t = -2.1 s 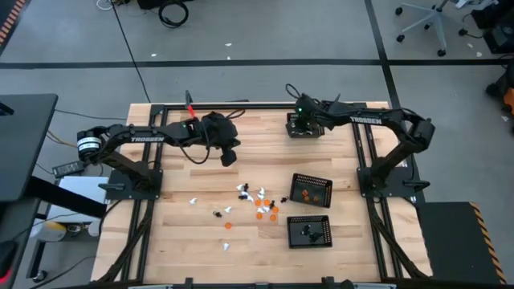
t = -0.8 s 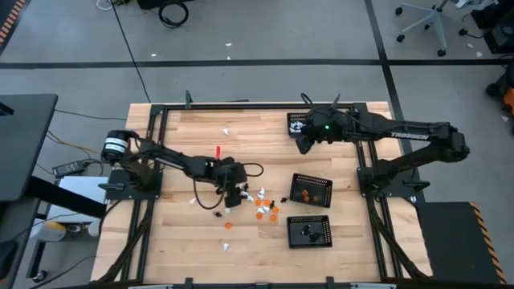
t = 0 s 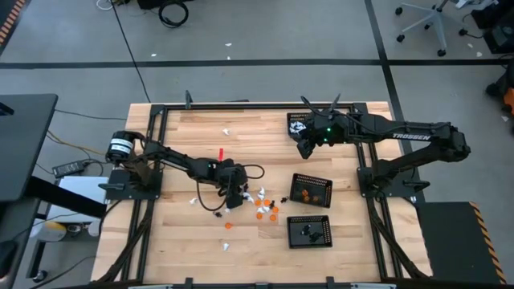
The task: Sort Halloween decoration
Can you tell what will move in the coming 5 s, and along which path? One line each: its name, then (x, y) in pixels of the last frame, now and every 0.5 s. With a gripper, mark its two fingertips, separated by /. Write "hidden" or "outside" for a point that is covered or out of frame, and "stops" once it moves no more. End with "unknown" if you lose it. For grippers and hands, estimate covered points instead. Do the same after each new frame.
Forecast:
white ghost figurine: hidden (241, 189) hidden hidden (287, 156) hidden hidden hidden (279, 149) (275, 147) (274, 148)
robot's left gripper: (238, 186)/(239, 190) (239, 183)/(240, 186) (250, 174)/(250, 176) (268, 153)/(269, 154) (290, 141)/(291, 143) (280, 146)/(281, 149) (253, 154)/(254, 158) (249, 153)/(250, 157) (248, 154)/(249, 157) (246, 156)/(247, 159) (246, 160)/(247, 163)
robot's right gripper: (293, 138)/(299, 133) (294, 138)/(300, 132) (299, 134)/(305, 129) (306, 126)/(312, 122) (313, 133)/(319, 128) (309, 155)/(315, 152) (295, 155)/(305, 152) (293, 155)/(303, 151) (293, 155)/(296, 154) (281, 156)/(283, 154) (274, 152)/(280, 144)

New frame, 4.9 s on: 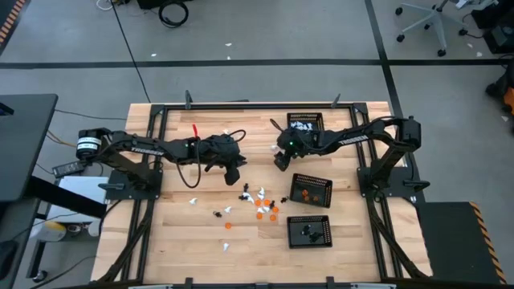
robot's right gripper: (274, 155)/(280, 147) (268, 147)/(273, 139) (275, 153)/(279, 145) (272, 152)/(274, 143) (272, 152)/(274, 144) (272, 156)/(273, 149) (272, 154)/(272, 153) (272, 153)/(272, 153) (271, 152)/(271, 152) (275, 135)/(275, 135) (306, 122)/(306, 122)

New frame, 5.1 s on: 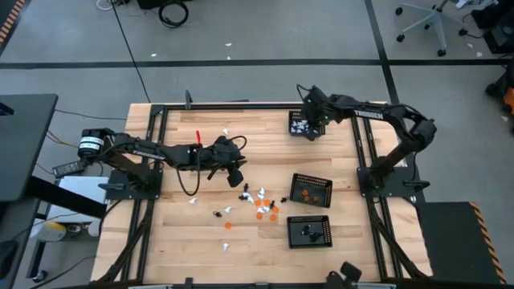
robot's left gripper: (245, 158)/(247, 161) (245, 158)/(247, 161) (245, 158)/(247, 161) (239, 159)/(242, 162) (226, 136)/(229, 138) (225, 145)/(229, 150) (207, 182)/(209, 188) (190, 193)/(193, 202) (190, 195)/(194, 203) stops
robot's right gripper: (309, 124)/(309, 124) (312, 129)/(312, 128) (311, 127)/(313, 124) (291, 114)/(293, 111) (266, 138)/(268, 134) (264, 152)/(266, 148) stops

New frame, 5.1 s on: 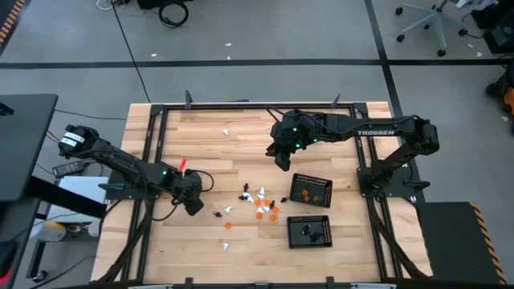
robot's left gripper: (190, 198)/(194, 203) (193, 203)/(193, 203) (195, 203)/(195, 203) (205, 199)/(205, 199) (197, 196)/(199, 199) (189, 199)/(196, 207) (185, 202)/(193, 210) (188, 204)/(193, 209) (189, 206)/(192, 209) stops

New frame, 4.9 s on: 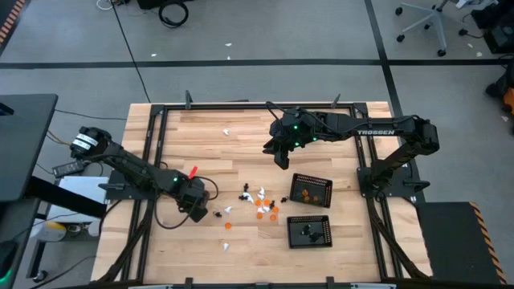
robot's left gripper: (191, 205)/(193, 207) (202, 200)/(204, 201) (215, 187)/(217, 189) (230, 168)/(231, 169) (263, 145)/(264, 147) (289, 128)/(290, 130) (298, 124)/(300, 125) (299, 120)/(302, 123) (300, 115)/(304, 120) (286, 111)/(288, 117) (265, 118)/(266, 124)
robot's right gripper: (263, 152)/(264, 147) (263, 151)/(264, 146) (275, 151)/(276, 147) (290, 145)/(292, 141) (295, 147)/(297, 143) (307, 144)/(310, 141) (305, 150)/(308, 146) (305, 151)/(308, 148) (308, 148)/(311, 145) (308, 151)/(311, 147) (308, 154)/(311, 150)

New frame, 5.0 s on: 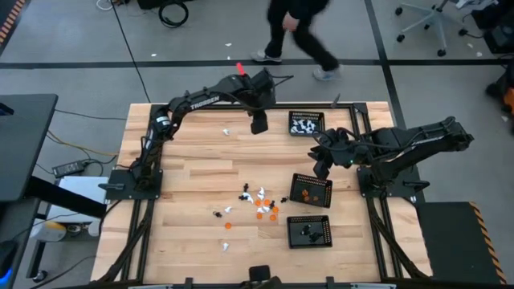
white ghost figurine: (226, 132) (226, 132) hidden hidden hidden (224, 137) (220, 140) (220, 143) (219, 145) hidden hidden
robot's left gripper: (265, 118)/(266, 124) (238, 125)/(240, 130) (221, 124)/(228, 129) (221, 130)/(229, 135) (225, 132)/(230, 135) (227, 133)/(230, 135) (224, 137)/(227, 140) (221, 140)/(224, 144) (217, 135)/(222, 141) (215, 143)/(221, 148) (217, 148)/(222, 153)
robot's right gripper: (308, 154)/(311, 150) (304, 154)/(307, 150) (300, 159)/(302, 155) (299, 159)/(301, 154) (299, 159)/(301, 155) (299, 159)/(301, 155) (299, 159)/(301, 155) (296, 154)/(299, 150) (294, 148)/(295, 144) (289, 150)/(291, 146) (284, 154)/(285, 150)

